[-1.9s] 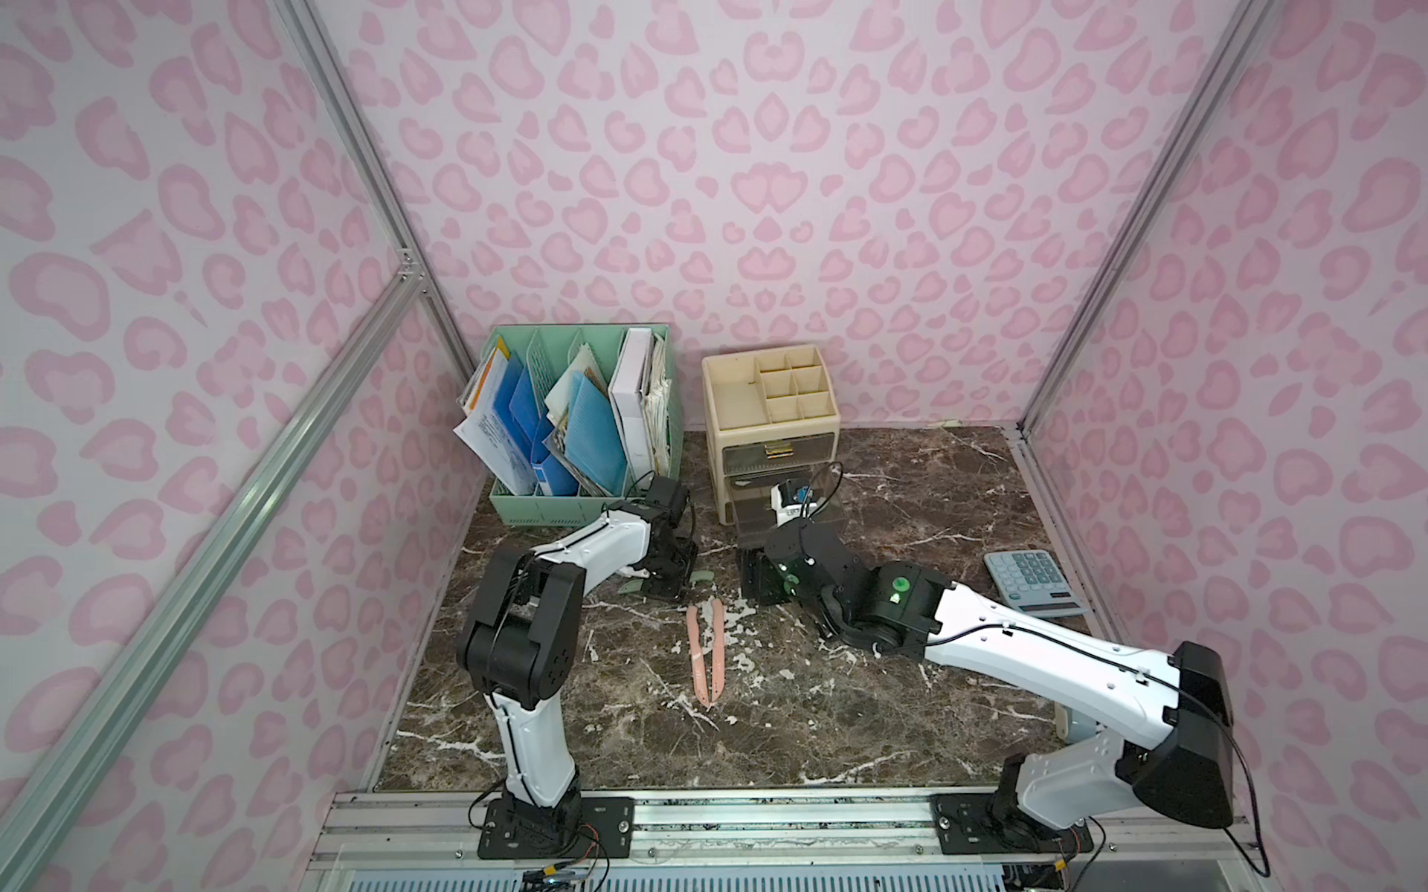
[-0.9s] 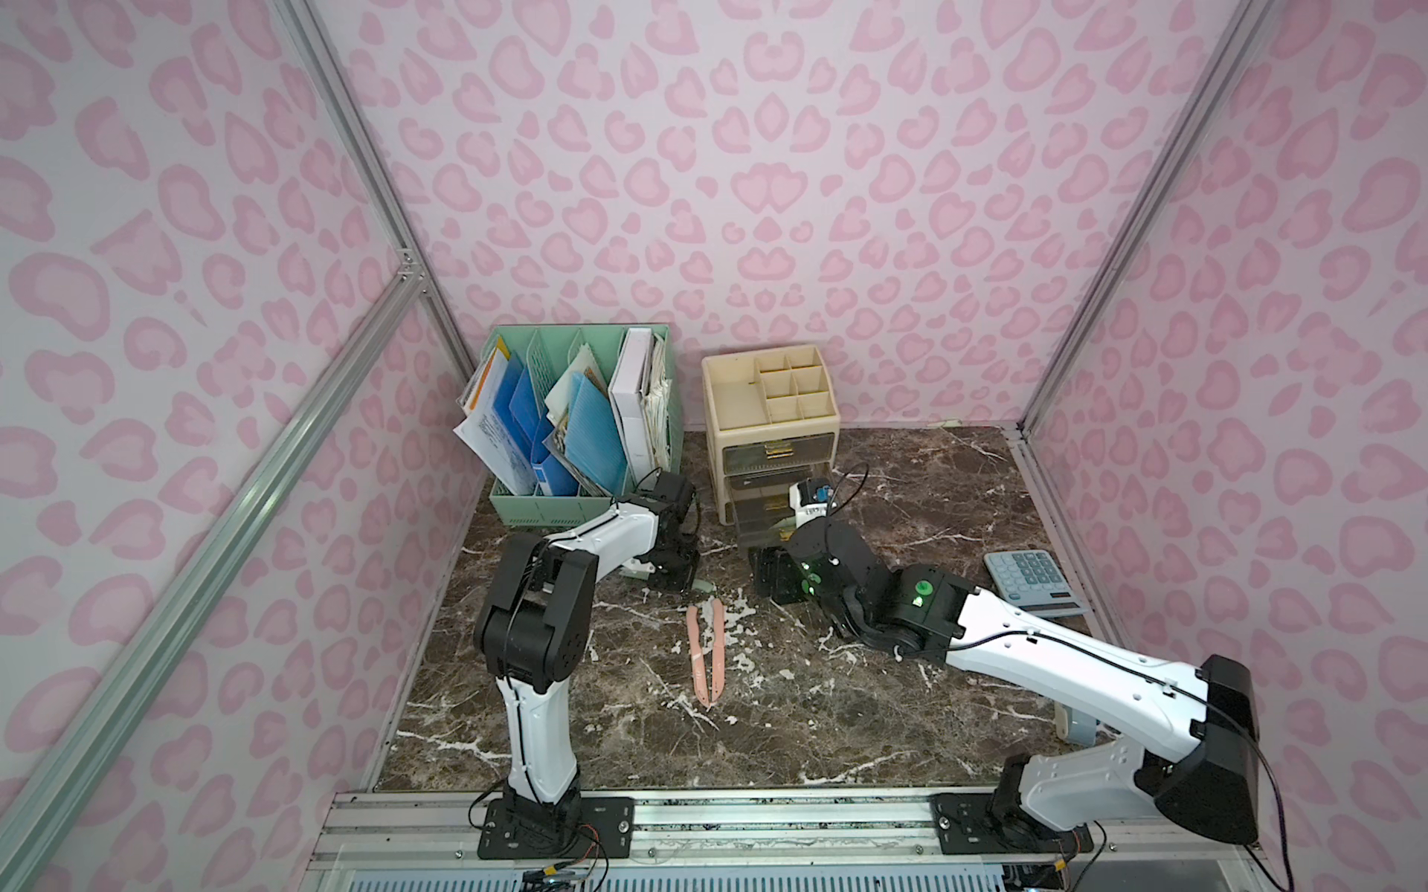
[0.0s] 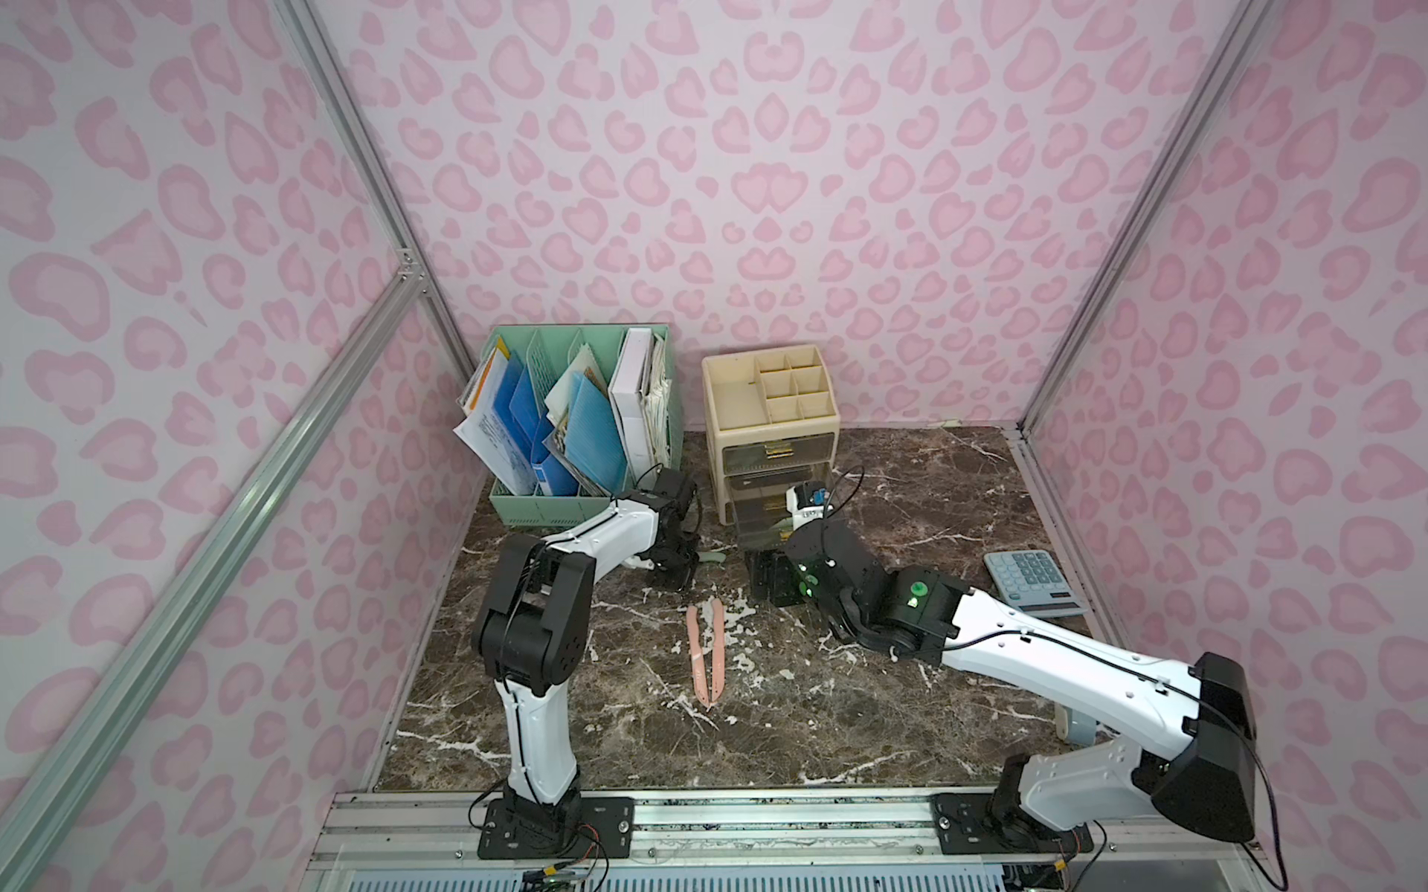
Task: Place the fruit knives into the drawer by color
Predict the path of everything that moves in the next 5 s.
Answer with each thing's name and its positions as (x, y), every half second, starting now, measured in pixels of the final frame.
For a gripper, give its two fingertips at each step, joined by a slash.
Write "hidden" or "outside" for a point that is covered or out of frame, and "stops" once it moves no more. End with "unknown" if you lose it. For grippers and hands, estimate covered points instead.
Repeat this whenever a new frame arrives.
robot's left gripper: (690, 581)/(691, 579) (691, 574)/(700, 551) (696, 580)/(705, 550) (699, 573)/(708, 545) (695, 583)/(705, 556) (687, 598)/(698, 572) (678, 586)/(691, 560) (678, 580)/(694, 557) (686, 576)/(700, 553) (691, 570)/(704, 548) (688, 592)/(703, 570)

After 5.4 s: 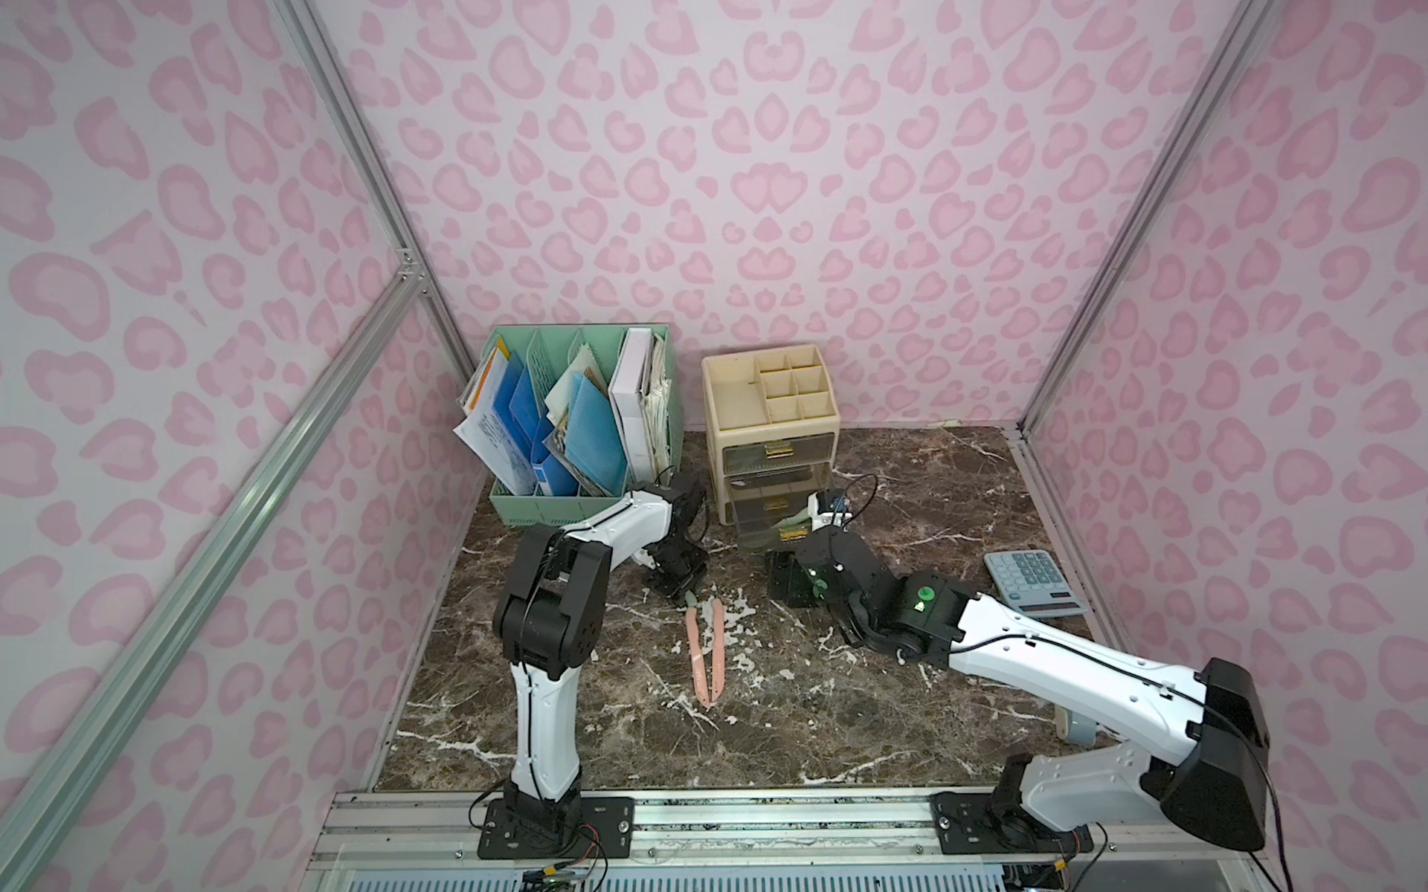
robot's left gripper: (681, 608)/(693, 594) (675, 618)/(689, 607) (672, 621)/(685, 612) (650, 640)/(665, 632) (636, 604)/(674, 594) (659, 590)/(703, 590) (660, 584)/(699, 585) (659, 583)/(689, 584) (663, 581)/(683, 582) stops

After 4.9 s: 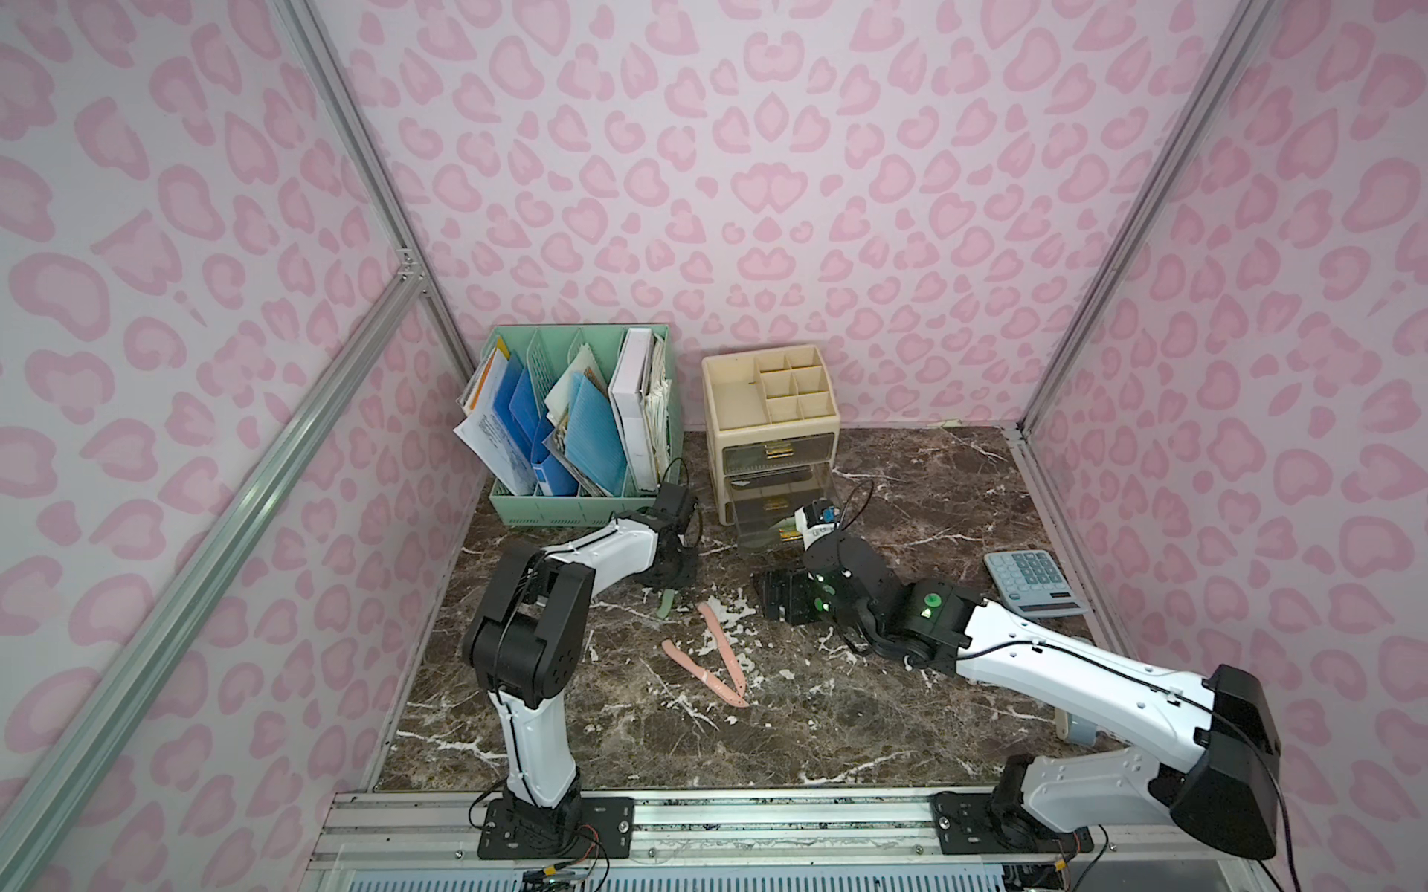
green fruit knife: (676, 575) (676, 576) (674, 579) (670, 581) (665, 580) (661, 577) (658, 574) (659, 566) (676, 541) (719, 515) (755, 497)
robot's left gripper: (673, 580)/(682, 581) (675, 580)/(683, 580) (674, 586)/(681, 586) (669, 588)/(676, 588) (665, 579)/(673, 580) (659, 577)/(667, 577) (653, 574)/(662, 575) (656, 568)/(664, 570) (674, 545)/(683, 548) (720, 512)/(727, 517) (755, 495)/(762, 500)
robot's right gripper: (754, 581)/(808, 573) (751, 581)/(804, 574) (750, 582)/(803, 574) (746, 584)/(799, 576) (745, 582)/(798, 574) (744, 579)/(796, 571) (750, 572)/(803, 566) (766, 564)/(819, 561) (778, 568)/(830, 566) (796, 554)/(846, 556) (819, 551)/(867, 559)

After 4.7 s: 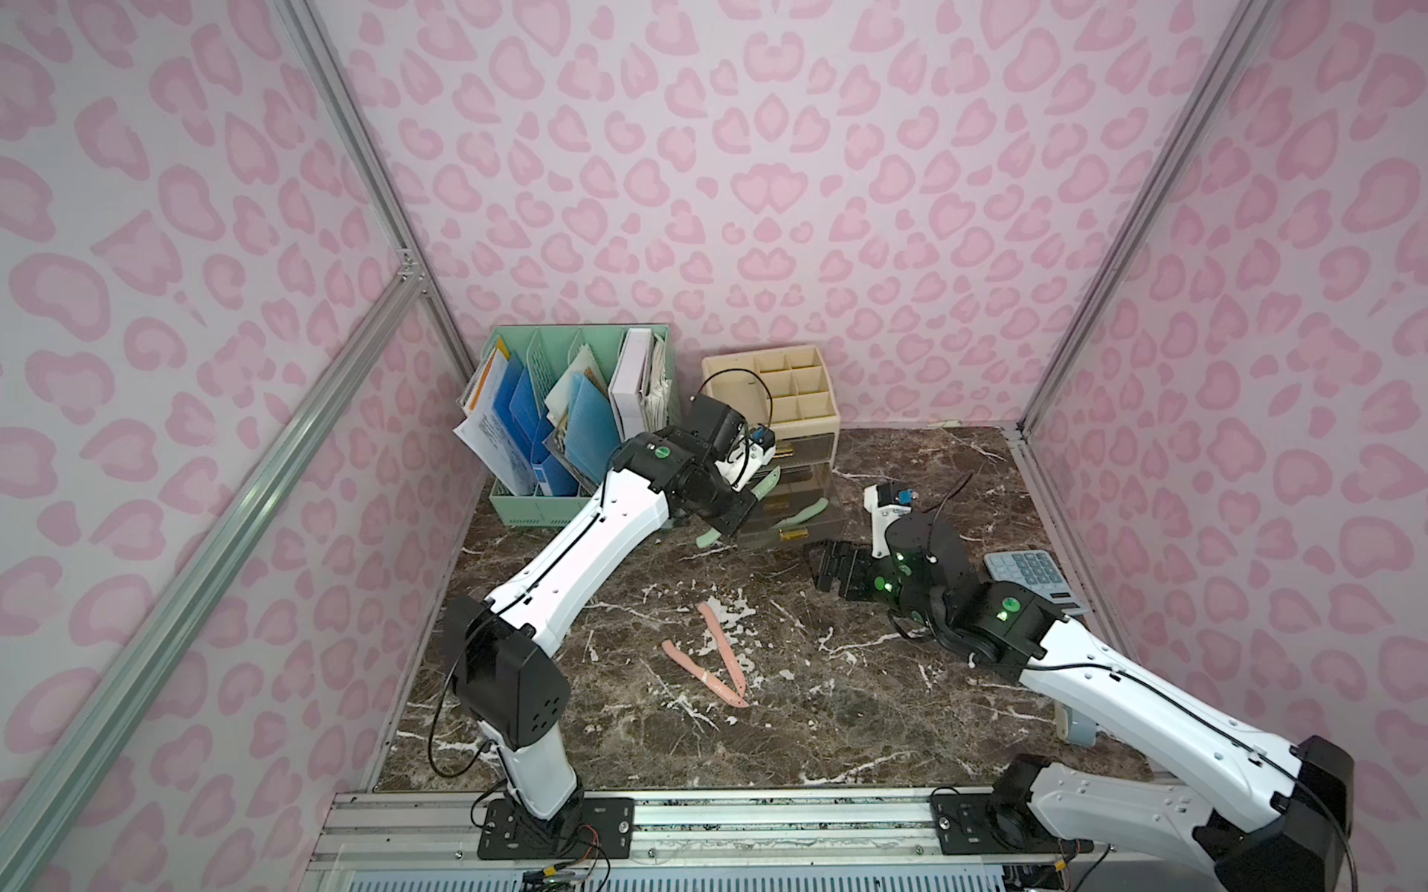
green fruit knife: (739, 508) (765, 491) (782, 490) (785, 505) stops
robot's left gripper: (738, 506)/(745, 511) (764, 487)/(771, 493) (783, 484)/(789, 490) (784, 489)/(793, 498) (779, 468)/(797, 484) (729, 480)/(775, 502) (633, 544)/(699, 550) (544, 644)/(611, 616) (553, 689)/(613, 651) (561, 681)/(619, 644) (561, 648)/(619, 614)
robot's right gripper: (804, 549)/(853, 554) (828, 555)/(877, 564) (844, 560)/(893, 573) (847, 562)/(895, 576) (840, 564)/(887, 577) (797, 596)/(843, 593) (725, 639)/(767, 617) (687, 679)/(709, 652) (663, 674)/(677, 655) (676, 670)/(690, 652) (678, 652)/(693, 634)

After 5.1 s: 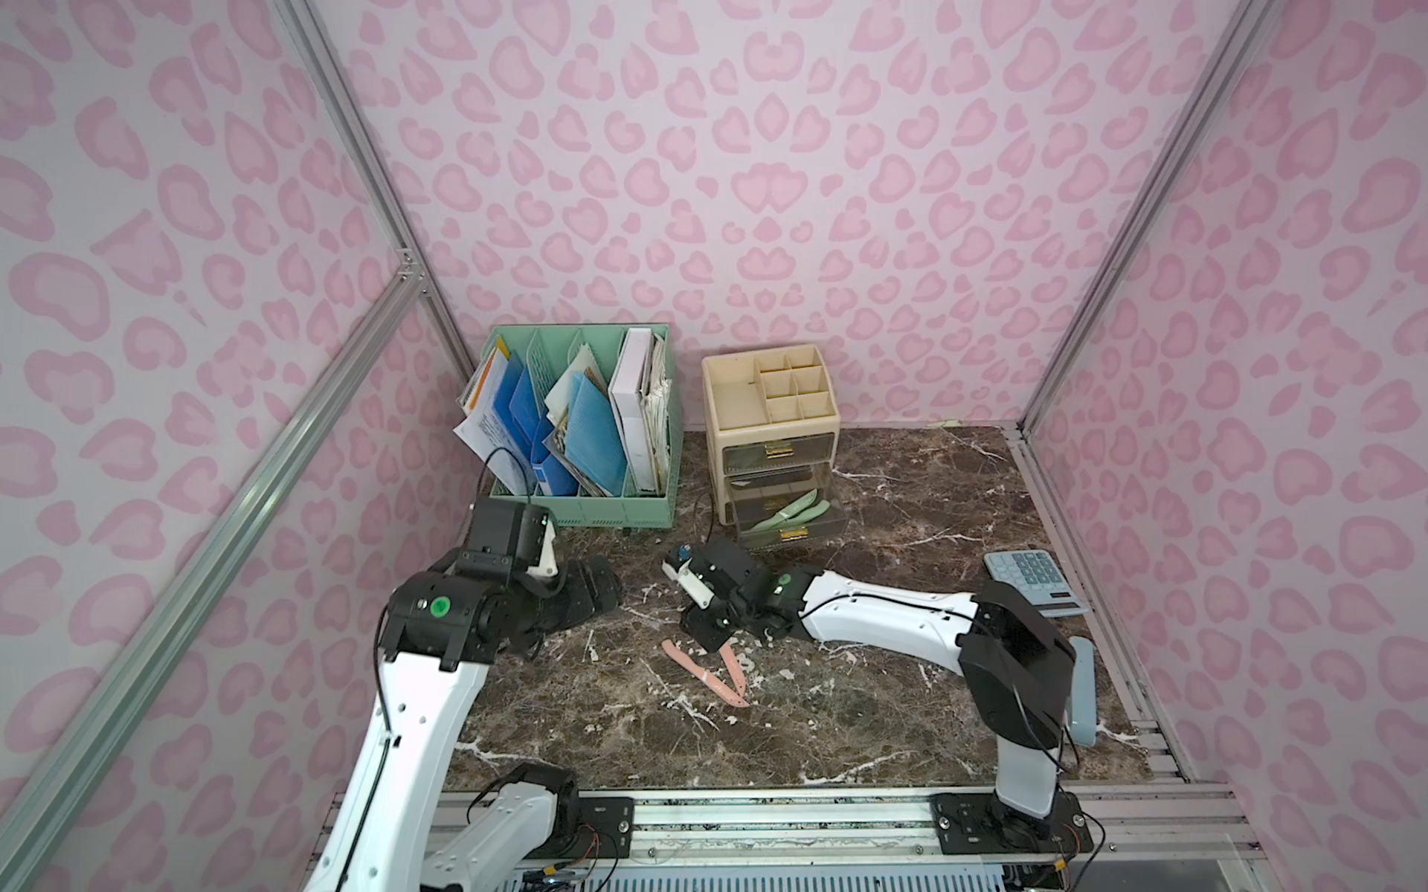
green fruit knife: (781, 515) (781, 515) (781, 515) (781, 515) (776, 515) (773, 502) (769, 493) (765, 479) (763, 468) stops
green fruit knife: (788, 522) (788, 522) (788, 522) (788, 522) (781, 522) (778, 509) (774, 499) (770, 484) (768, 473) stops
translucent drawer with gold handle: (785, 520) (785, 520) (785, 520) (785, 520) (779, 520) (774, 508) (769, 499) (765, 486) stops
robot's left gripper: (561, 615)/(621, 584) (640, 475)/(682, 451) (693, 418)/(726, 399) stops
robot's right gripper: (681, 629)/(697, 613) (728, 583)/(746, 579) (793, 563)/(794, 563) (802, 549)/(803, 549) (791, 534)/(792, 535) (781, 523)/(782, 523) (776, 505)/(777, 505) (771, 492)/(772, 492) (762, 477)/(763, 477) (762, 468)/(763, 469) (790, 510)/(791, 510)

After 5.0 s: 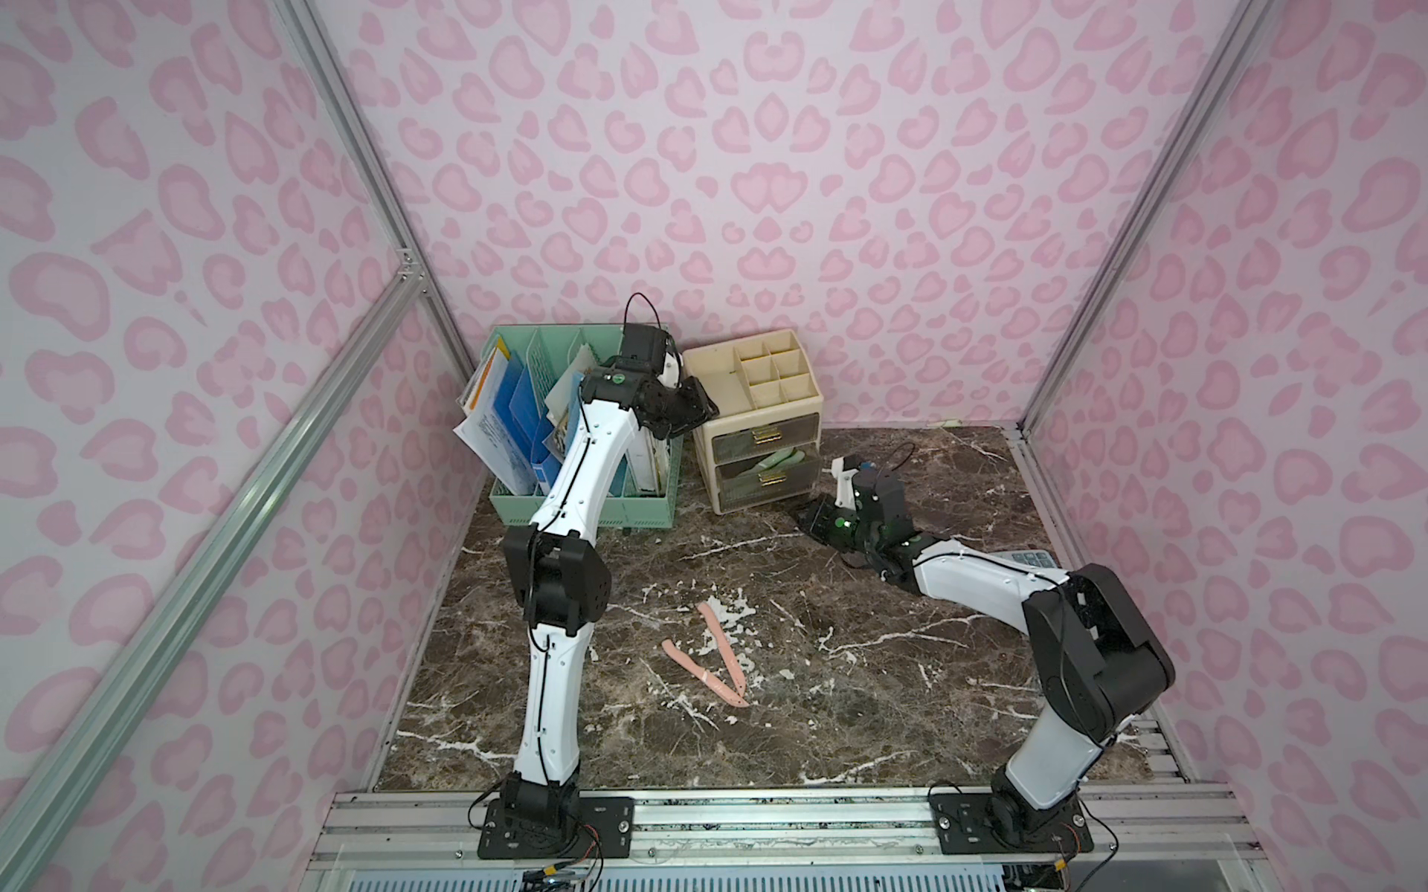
robot's right gripper: (790, 510)/(791, 510) (788, 488)/(789, 488) (784, 474)/(785, 475) (779, 460)/(779, 460) (781, 464)/(786, 473) (780, 485)/(783, 493) (773, 464)/(773, 465) (772, 463)/(772, 464) (778, 477)/(781, 491) stops

